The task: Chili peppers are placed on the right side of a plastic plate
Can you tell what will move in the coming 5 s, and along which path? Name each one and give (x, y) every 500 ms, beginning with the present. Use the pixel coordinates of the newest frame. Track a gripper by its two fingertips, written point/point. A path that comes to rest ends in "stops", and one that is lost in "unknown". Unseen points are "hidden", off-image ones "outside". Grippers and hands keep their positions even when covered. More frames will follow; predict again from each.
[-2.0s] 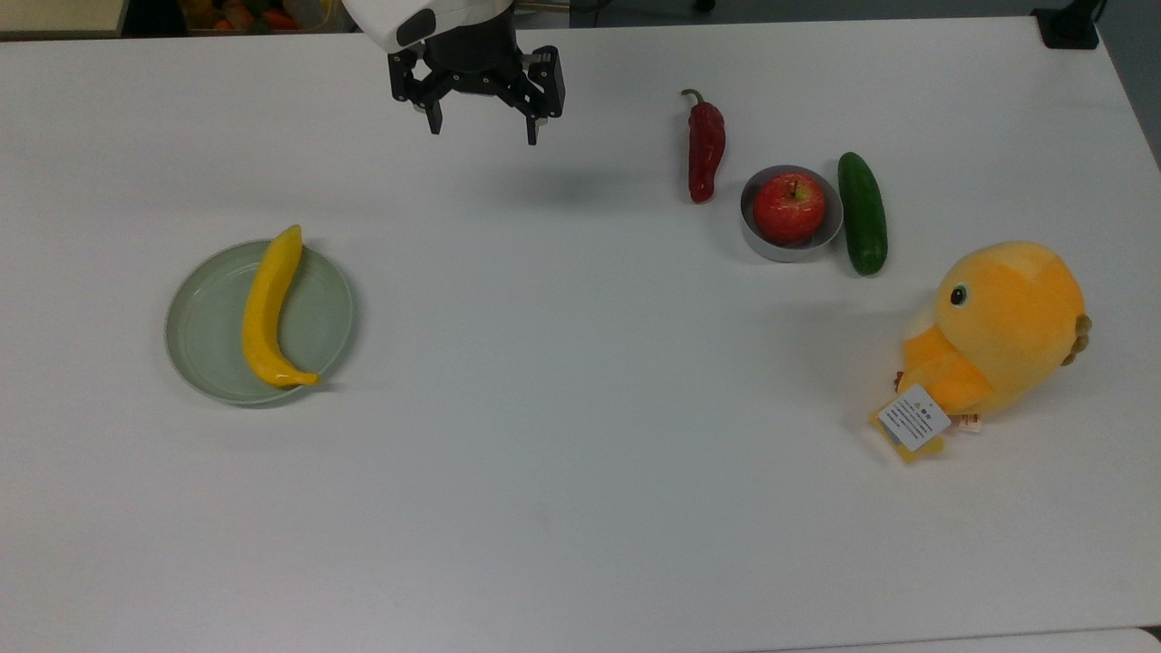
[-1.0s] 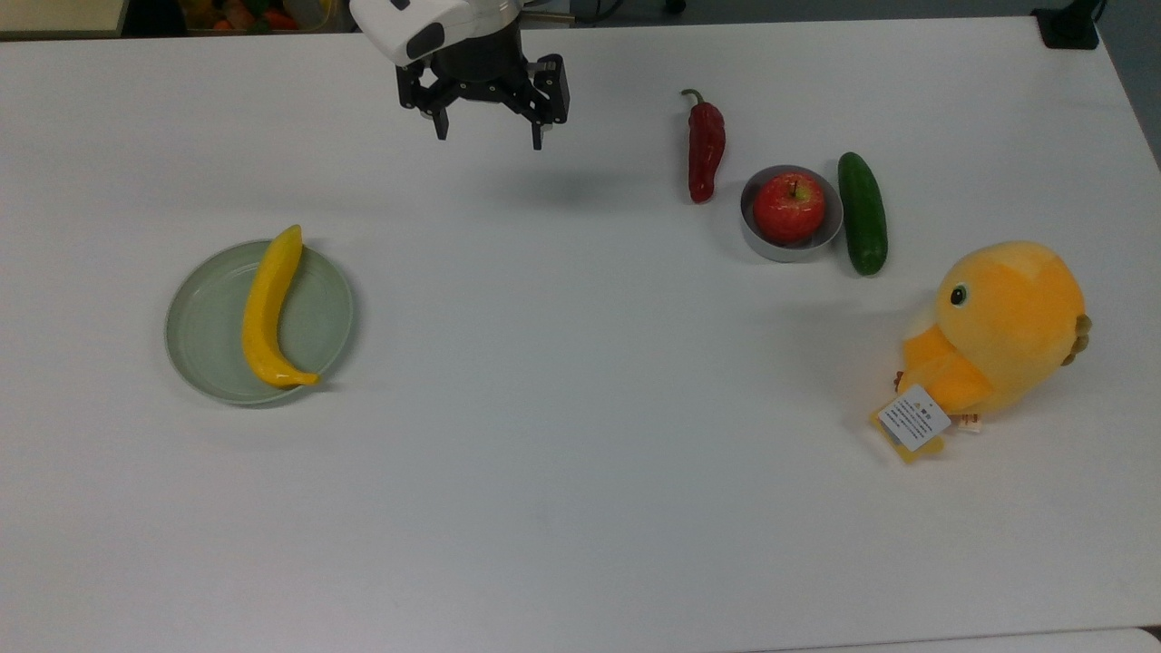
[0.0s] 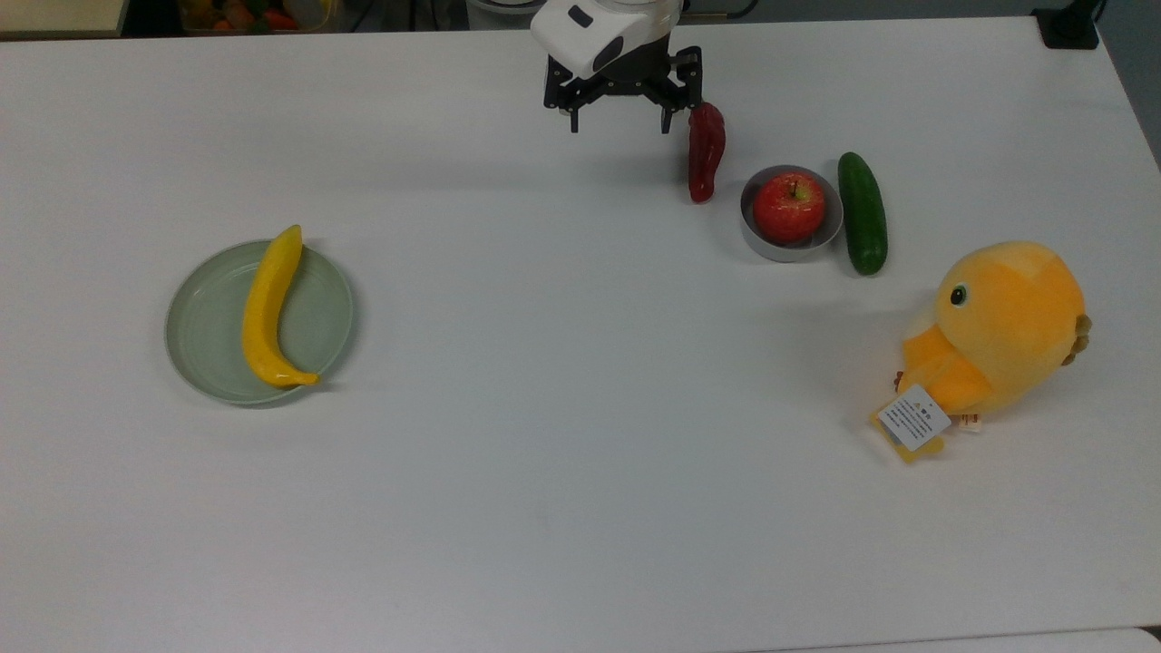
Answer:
red chili pepper: (706, 147) (706, 147) (706, 147) (706, 147) (706, 147) (706, 147) (711, 150) (698, 164) (645, 201) (539, 237) (429, 253)
gripper: (579, 125)/(662, 126) (575, 126)/(658, 127) (599, 121)/(677, 119) (653, 124)/(725, 118) (681, 144)/(752, 139) (690, 145)/(757, 139) (702, 153)/(729, 150) (693, 159)/(719, 157) (631, 200)/(659, 201) (525, 237)/(555, 242) (426, 258)/(456, 265)

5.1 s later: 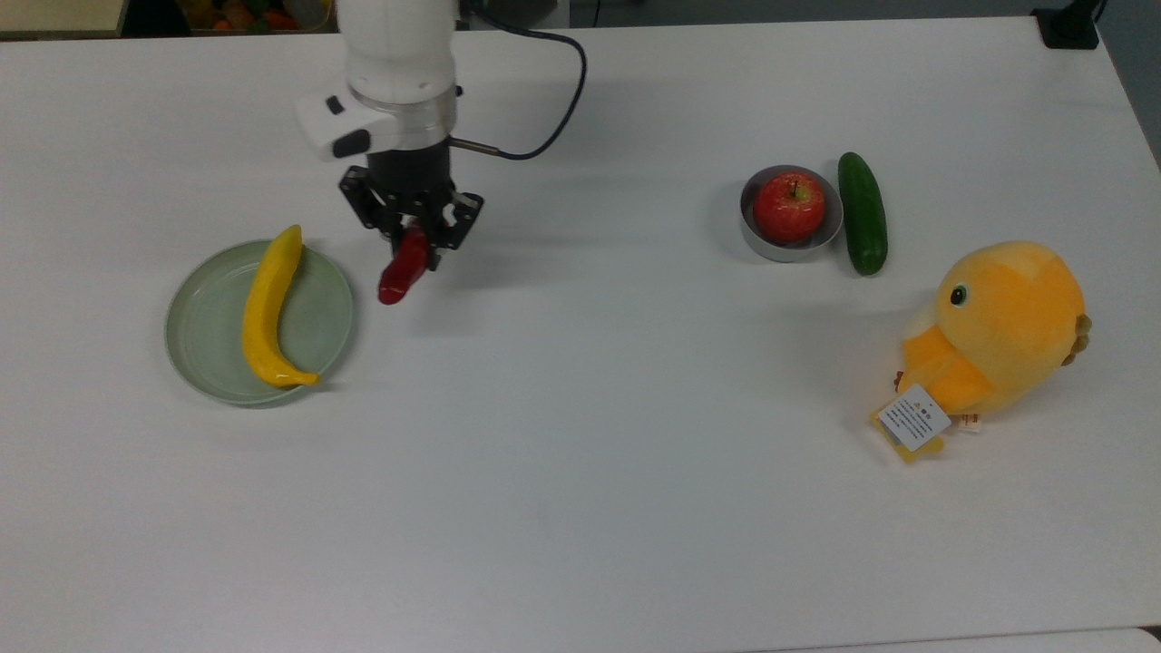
red chili pepper: (408, 256) (315, 247) (195, 220) (127, 238) (109, 260) (105, 284) (89, 310) stops
gripper: (405, 258)/(436, 265) (304, 249)/(338, 254) (185, 223)/(222, 229) (118, 240)/(152, 248) (90, 267)/(124, 276) (98, 282)/(132, 291) (75, 273)/(153, 295) (71, 271)/(158, 295) (128, 198)/(214, 217) (292, 196)/(378, 212) (446, 175)/(536, 179)

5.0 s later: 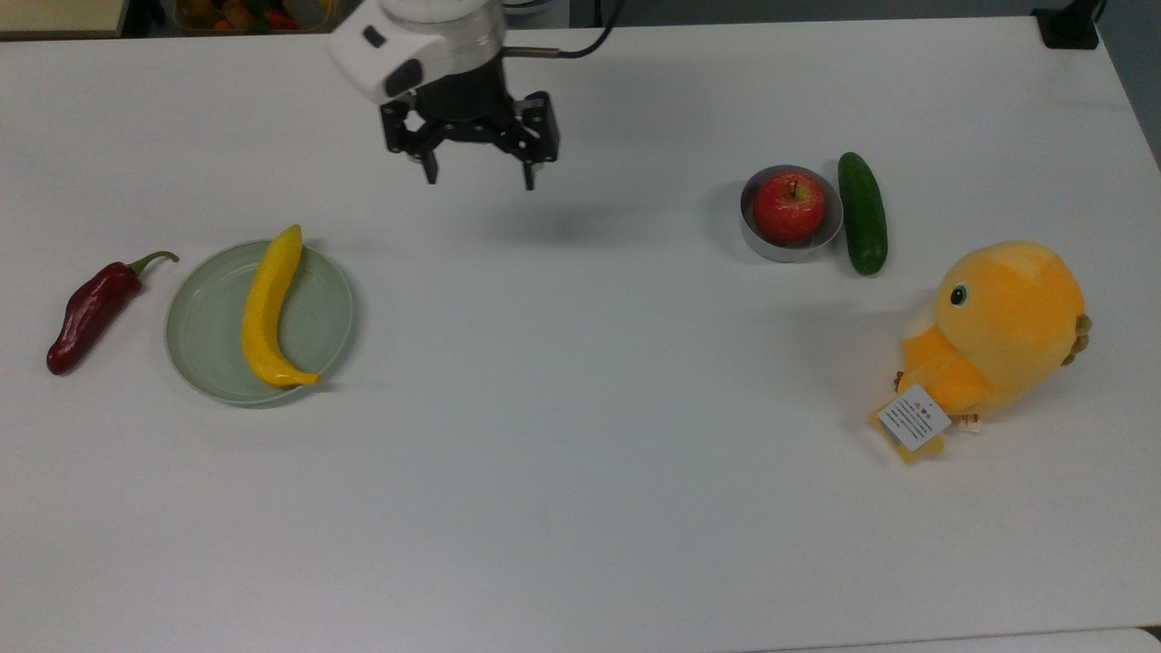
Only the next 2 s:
gripper: (437, 176)/(527, 182) (506, 168)/(596, 166) (521, 163)/(610, 159) (500, 131)/(593, 129) (496, 132)/(588, 131)

